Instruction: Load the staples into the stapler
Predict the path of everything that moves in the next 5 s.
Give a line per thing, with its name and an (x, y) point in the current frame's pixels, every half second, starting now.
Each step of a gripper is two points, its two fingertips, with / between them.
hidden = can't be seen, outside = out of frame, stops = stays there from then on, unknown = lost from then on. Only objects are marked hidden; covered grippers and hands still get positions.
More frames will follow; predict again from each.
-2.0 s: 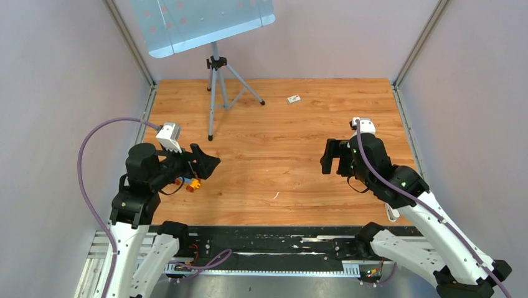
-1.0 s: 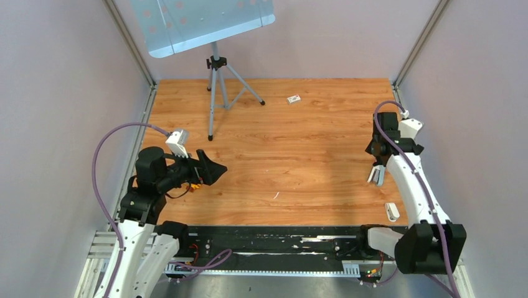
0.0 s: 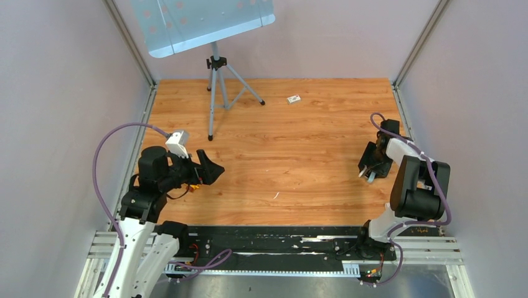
light blue stapler: (370, 173) (344, 166) (288, 168) (266, 165) (266, 161) (266, 167) (267, 176) (267, 179) (268, 175) (272, 160) (273, 156)
robot's left gripper: (204, 167)/(224, 168) (206, 165)/(224, 165) (230, 165)/(243, 161) (253, 160)/(262, 157) (263, 163)/(268, 161) (264, 164)/(267, 164) (265, 172)/(266, 175) (266, 175)/(266, 179) (265, 169)/(268, 179) (259, 165)/(267, 172) (263, 160)/(270, 164)
robot's right gripper: (361, 171)/(374, 177) (338, 167)/(348, 170) (285, 178)/(294, 175) (265, 176)/(274, 172) (264, 173)/(273, 168) (264, 184)/(279, 170) (278, 187)/(283, 176) (272, 193)/(273, 187) (273, 191)/(274, 186) (275, 171)/(279, 168) (275, 168)/(280, 167)

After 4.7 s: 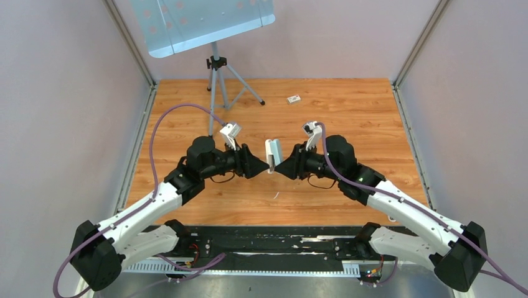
light blue stapler: (273, 155) (272, 158) (273, 158) (272, 158) (270, 161) (267, 165) (264, 163) (263, 160) (261, 156) (260, 156) (283, 145)
robot's left gripper: (260, 160)/(269, 166) (266, 162)/(271, 164) (273, 165)/(274, 165) (274, 163)/(274, 163) (265, 168)/(266, 168) (261, 168)/(262, 168) (258, 174)/(259, 175) (260, 170)/(261, 169) (261, 168)/(262, 168) (260, 168)/(261, 168) (251, 169)/(263, 169)
robot's right gripper: (275, 168)/(280, 166) (274, 170)/(280, 168) (273, 172)/(279, 170) (270, 175)/(278, 172) (277, 168)/(284, 166) (278, 160)/(284, 157) (276, 158)/(290, 152) (271, 162)/(284, 156) (255, 157)/(268, 152) (254, 155)/(259, 153) (272, 143)/(277, 141)

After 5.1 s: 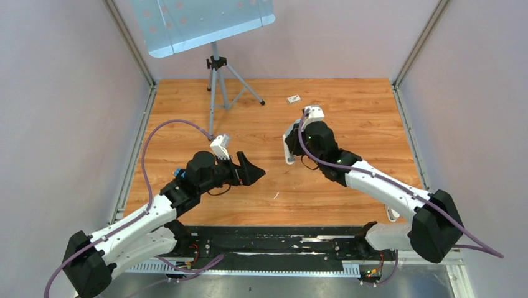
light blue stapler: (290, 142) (314, 146) (325, 148) stops
small white stapler: (392, 212) hidden (392, 212) (392, 212) (392, 212) (392, 212) (391, 211) (386, 208) (377, 201) (355, 179) (314, 172)
robot's left gripper: (248, 170)/(264, 171) (242, 176)/(260, 179) (237, 177)/(256, 180) (234, 178)/(253, 181) (233, 178)/(252, 182) (233, 179)/(251, 182) (234, 182)/(252, 185) (234, 182)/(252, 185) (234, 183)/(252, 186) (236, 181)/(252, 183) (256, 171)/(266, 173)
robot's right gripper: (287, 139)/(291, 138) (323, 148)/(328, 149) (317, 148)/(333, 151) (344, 145)/(361, 160) (392, 185)/(404, 207) (392, 196)/(406, 218) (385, 199)/(400, 219) (377, 197)/(390, 214) (380, 201)/(383, 205) (358, 179)/(361, 183) (313, 171)/(317, 172)

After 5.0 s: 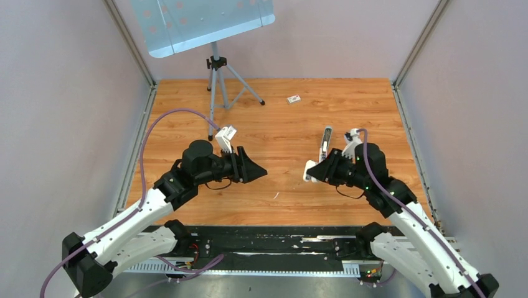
small white stapler: (310, 171) (283, 169) (282, 166) (280, 166) (278, 166) (275, 167) (274, 168) (274, 171) (275, 177) stops
robot's left gripper: (259, 170)/(267, 172) (272, 171)/(276, 173) (271, 174)/(275, 176) (272, 174)/(279, 177) (271, 173)/(276, 176) (268, 171)/(273, 174) (267, 173)/(271, 176) (265, 171)/(266, 172) (259, 162)/(259, 163) (250, 157)/(260, 175) (257, 164)/(266, 186)
robot's right gripper: (308, 171)/(312, 172) (280, 169)/(284, 169) (279, 165)/(283, 165) (278, 165)/(281, 166) (274, 167)/(278, 167) (273, 167)/(277, 167) (270, 169)/(274, 169) (272, 175)/(276, 174) (273, 190)/(276, 188) stops

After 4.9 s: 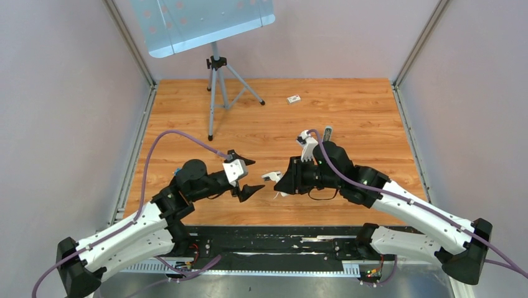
small white stapler: (276, 180) (274, 182) (273, 182) (270, 175) (267, 162) (264, 160) (263, 161) (273, 154) (269, 150) stops
robot's left gripper: (256, 163)/(265, 185) (265, 169)/(271, 187) (265, 180)/(267, 185) (264, 178)/(266, 182) (262, 169)/(265, 171) (263, 169)/(266, 170) (262, 168)/(265, 169) (242, 166)/(262, 172) (216, 165)/(240, 169) (211, 166)/(235, 169) (208, 166)/(233, 169)
robot's right gripper: (275, 187)/(279, 186) (273, 188)/(277, 188) (272, 188)/(275, 188) (273, 181)/(284, 179) (273, 165)/(286, 164) (262, 155)/(275, 156) (259, 154)/(264, 155) (276, 147)/(282, 148) (267, 148)/(273, 148) (266, 156)/(273, 156) (257, 151)/(277, 150)

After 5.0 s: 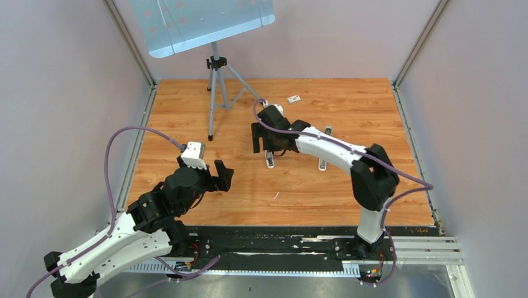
robot's left gripper: (208, 166)/(233, 169) (222, 166)/(245, 175) (228, 167)/(249, 177) (226, 163)/(249, 172) (229, 162)/(251, 170) (228, 158)/(251, 166) (227, 156)/(251, 164) (231, 155)/(255, 163) (229, 152)/(253, 158) (223, 158)/(245, 167) (228, 169)/(249, 178)
robot's right gripper: (256, 149)/(277, 146) (281, 121)/(302, 116) (286, 114)/(305, 109) (291, 111)/(309, 106) (289, 105)/(305, 101) (287, 103)/(300, 99) (287, 103)/(298, 99) (289, 105)/(298, 101) (295, 113)/(306, 109) (285, 158)/(297, 153) (281, 192)/(293, 186)

